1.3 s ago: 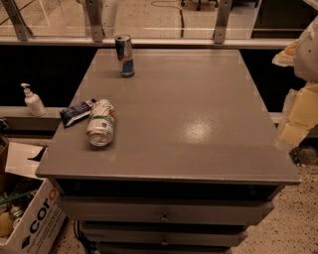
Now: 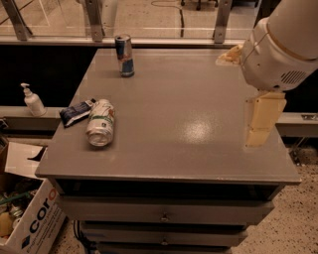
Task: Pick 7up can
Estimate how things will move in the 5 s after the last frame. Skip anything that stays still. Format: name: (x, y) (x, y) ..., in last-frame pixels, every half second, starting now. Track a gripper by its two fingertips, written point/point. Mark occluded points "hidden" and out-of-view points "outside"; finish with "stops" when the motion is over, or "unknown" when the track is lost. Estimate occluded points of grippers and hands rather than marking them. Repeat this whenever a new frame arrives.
robot gripper: (216, 62)/(251, 149) (180, 71)/(223, 150) (171, 75)/(219, 153) (162, 68)/(212, 139) (155, 65)/(206, 131) (148, 64)/(201, 126) (143, 64)/(196, 125) (119, 69)/(178, 120) (99, 75)/(161, 118) (84, 84)/(149, 123) (72, 96)/(140, 129)

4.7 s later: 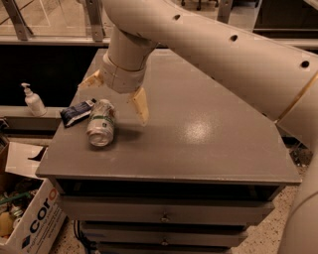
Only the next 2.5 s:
white 7up can: (101, 123) (101, 123) (101, 123) (106, 124) (109, 122) (113, 108)
robot gripper: (79, 87)/(145, 125) (69, 101)/(138, 131) (74, 113)/(130, 134) (89, 119)/(125, 131) (96, 118)/(125, 128) (100, 103)/(129, 116)

